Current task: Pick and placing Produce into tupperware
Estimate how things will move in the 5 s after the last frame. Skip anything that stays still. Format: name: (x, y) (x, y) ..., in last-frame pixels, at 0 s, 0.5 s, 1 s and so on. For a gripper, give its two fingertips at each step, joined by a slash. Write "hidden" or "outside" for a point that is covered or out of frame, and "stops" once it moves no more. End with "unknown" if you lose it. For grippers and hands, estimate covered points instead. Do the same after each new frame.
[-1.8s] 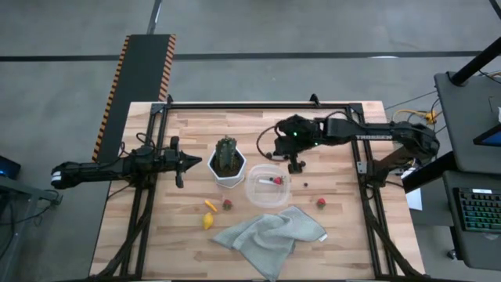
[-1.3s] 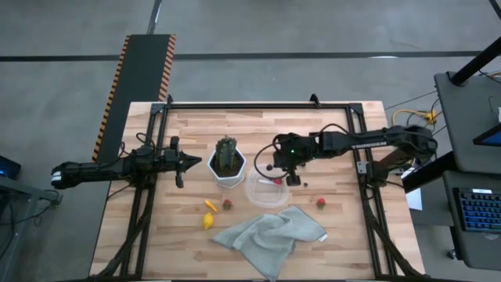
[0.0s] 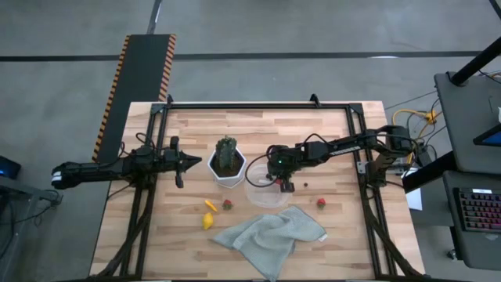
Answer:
robot's right gripper: (273, 175)/(273, 175) (273, 176)/(273, 174) (274, 171)/(273, 166) (295, 160)/(296, 154) (304, 163)/(307, 154) (302, 164)/(306, 156) (301, 166)/(305, 159) stops

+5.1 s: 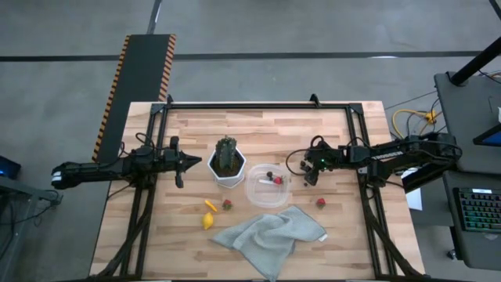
blackberry: (303, 164) (303, 164) (303, 164) (303, 164) (303, 164) (303, 164) (301, 164) (295, 161) (285, 165) (275, 172) (269, 176)
robot's right gripper: (301, 168)/(304, 160) (298, 169)/(302, 162) (299, 169)/(303, 162) (301, 169)/(303, 163) (301, 168)/(303, 164) (301, 167)/(302, 164) (299, 166)/(300, 162) (293, 162)/(294, 158) (281, 164)/(282, 159) (274, 176)/(274, 172) (267, 181)/(266, 177)

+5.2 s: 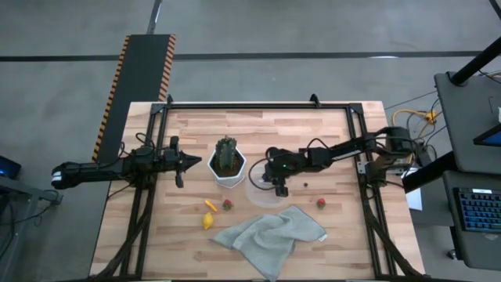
robot's right gripper: (264, 180)/(264, 176) (266, 177)/(265, 173) (265, 178)/(264, 171) (282, 174)/(281, 167) (305, 184)/(305, 176) (308, 186)/(309, 177) (306, 189)/(307, 180) stops

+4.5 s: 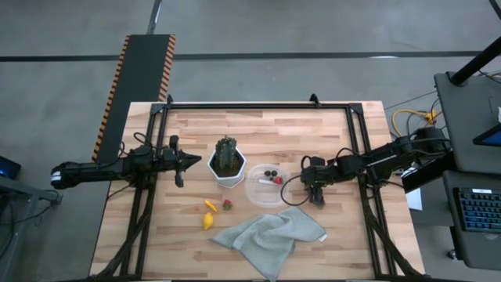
blueberry: (305, 185) hidden hidden hidden hidden hidden hidden hidden hidden (257, 186) (252, 196)
robot's right gripper: (305, 189)/(305, 181) (305, 187)/(306, 183) (306, 186)/(306, 184) (306, 186)/(306, 184) (300, 184)/(300, 182) (289, 181)/(289, 179) (276, 174)/(276, 172) (269, 177)/(269, 175) (270, 177)/(269, 174) (271, 177)/(271, 172) (300, 192)/(299, 187)

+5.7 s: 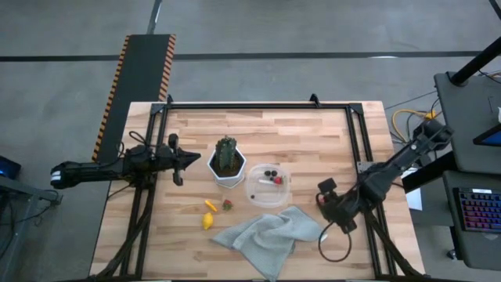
robot's right gripper: (325, 213)/(322, 207) (324, 213)/(320, 206) (322, 211)/(319, 206) (321, 211)/(319, 207) (321, 209)/(320, 207) (320, 207)/(320, 207) (317, 204)/(317, 204) (297, 192)/(297, 192) (274, 183)/(274, 183) (272, 186)/(272, 186) (272, 189)/(272, 189)

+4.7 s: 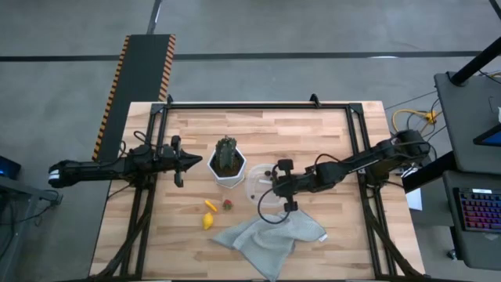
robot's left gripper: (202, 158)/(202, 158) (202, 159)/(202, 159) (202, 159)/(202, 159) (201, 159)/(201, 159) (200, 164)/(200, 164) (202, 176)/(202, 176) (203, 195)/(203, 195) (205, 199)/(204, 203) (210, 198)/(207, 204) (210, 200)/(207, 207) (212, 203)/(209, 209)
robot's right gripper: (273, 187)/(273, 187) (270, 192)/(270, 191) (269, 187)/(268, 180) (306, 178)/(304, 172) (309, 174)/(308, 169) (310, 172)/(309, 166) stops

